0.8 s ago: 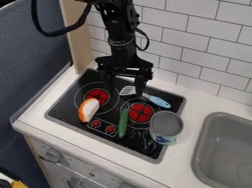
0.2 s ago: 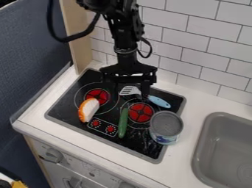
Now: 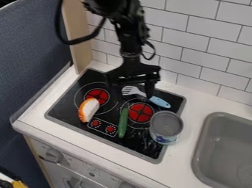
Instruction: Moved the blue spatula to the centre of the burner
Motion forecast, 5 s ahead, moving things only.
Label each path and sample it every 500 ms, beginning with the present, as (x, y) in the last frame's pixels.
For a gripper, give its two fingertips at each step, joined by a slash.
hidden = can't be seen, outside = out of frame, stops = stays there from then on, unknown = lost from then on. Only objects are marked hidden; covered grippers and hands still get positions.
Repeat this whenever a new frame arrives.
spatula with blue handle: (144, 96) (144, 96) (144, 96) (144, 96) (145, 96) (150, 94) (150, 84) (134, 97) (118, 110) (107, 112) (102, 102)
orange and white toy sushi: (89, 110) (89, 110) (89, 110) (89, 110) (89, 110) (89, 110) (89, 110) (89, 110) (89, 110) (86, 110) (79, 103)
black robot gripper: (117, 100)/(149, 98) (139, 108)/(163, 100) (152, 111)/(170, 102) (153, 109)/(168, 101) (156, 107)/(163, 99) (160, 106)/(168, 98) (159, 95)/(168, 87) (143, 107)/(152, 99) (127, 120)/(136, 111) (117, 123)/(126, 114) (111, 111)/(120, 103)

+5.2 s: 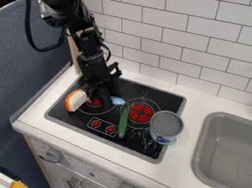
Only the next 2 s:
spatula with blue handle: (100, 97) (92, 89) (85, 89) (93, 82) (109, 84)
orange and white toy sushi: (76, 100) (68, 96) stops
black robot gripper: (108, 106)/(117, 97) (98, 97)/(106, 88) (93, 95)/(99, 87) (102, 89)/(109, 81) (117, 93)/(126, 85)

